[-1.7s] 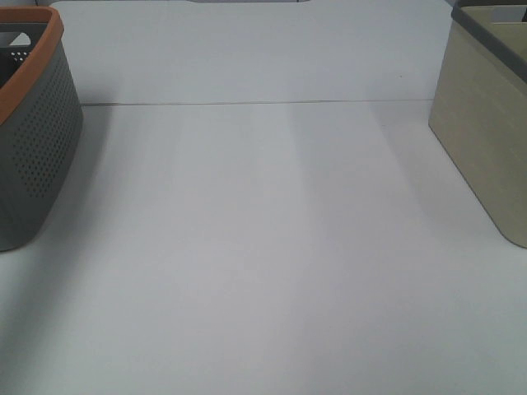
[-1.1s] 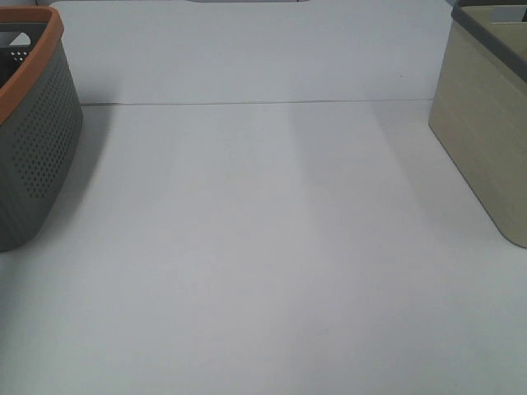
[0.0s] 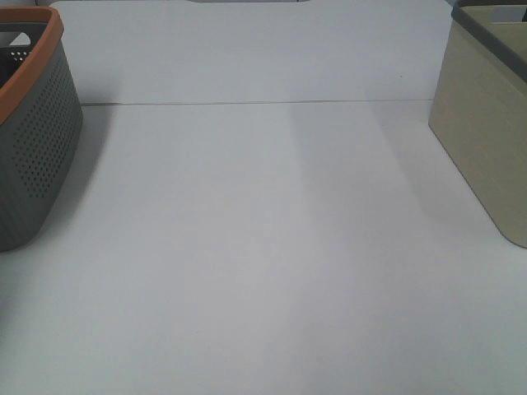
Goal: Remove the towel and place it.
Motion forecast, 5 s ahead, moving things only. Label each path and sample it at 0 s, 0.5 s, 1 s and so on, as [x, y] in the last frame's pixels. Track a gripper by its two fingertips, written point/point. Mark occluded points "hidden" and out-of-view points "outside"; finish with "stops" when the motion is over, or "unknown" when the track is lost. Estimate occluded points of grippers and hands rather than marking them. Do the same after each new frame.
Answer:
dark navy towel: [5, 69] [5, 69] [5, 69] [5, 69] [5, 69] [5, 69] hidden hidden hidden [23, 51] [131, 59]

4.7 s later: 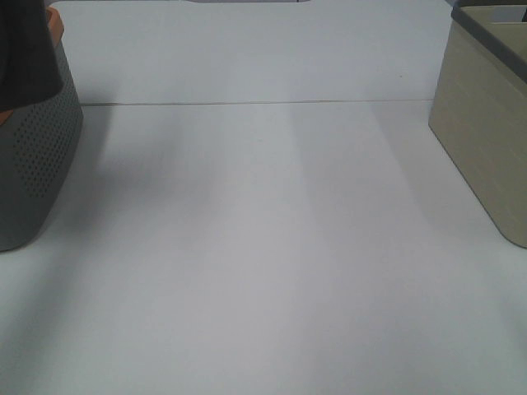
dark navy towel: [23, 51] [186, 63] [275, 75] [274, 87] [293, 79] [272, 84] [273, 85] [268, 87] [268, 85] [268, 85] [273, 84]
right gripper: outside outside outside [409, 18]/[412, 6] [377, 3]/[380, 0] [308, 47]/[309, 37] [290, 46]/[291, 36] [284, 70]/[285, 59] [283, 60]/[284, 50] [267, 87]/[267, 78] [258, 109]/[259, 101]

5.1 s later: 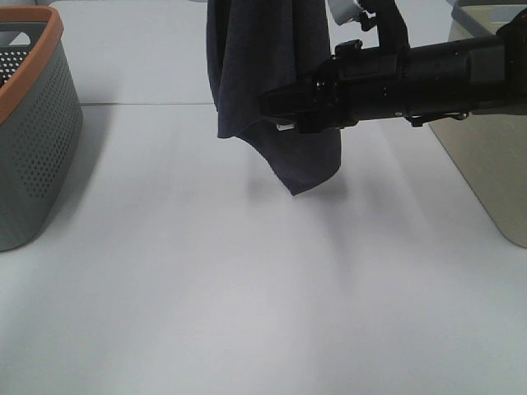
dark navy towel: [275, 84] [262, 92] [268, 89] [284, 85] [276, 71] [250, 50] [247, 129] [255, 164] [253, 182] [248, 203] [247, 215]
left gripper: outside outside outside outside outside outside [158, 94]/[166, 94] [150, 173]/[157, 173] [136, 216]/[143, 217] [114, 237]/[121, 239] [101, 242]/[112, 248]
right gripper: [259, 108]/[260, 100] [291, 124]/[290, 115] [366, 83]/[363, 75] outside outside outside [340, 151]/[348, 154] [359, 198]/[366, 201] [354, 235]/[361, 239] [346, 249]/[356, 254] [336, 250]/[366, 251]

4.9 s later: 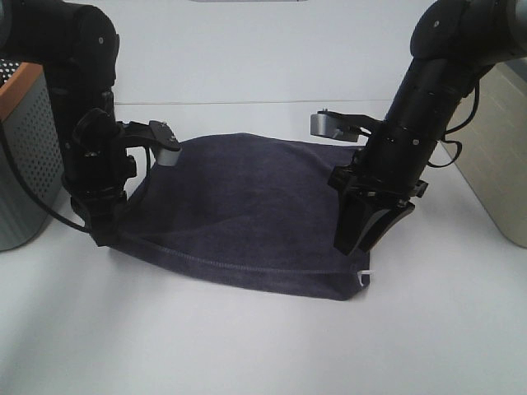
left gripper: [101, 243]/[110, 244] [101, 233]/[120, 253] [111, 151]/[157, 177] [81, 62]/[140, 82] [63, 8]/[130, 25] outside outside outside outside outside outside
right gripper: [339, 250]/[363, 251] [328, 246]/[375, 249] [325, 179]/[377, 186] outside outside outside outside outside outside outside outside

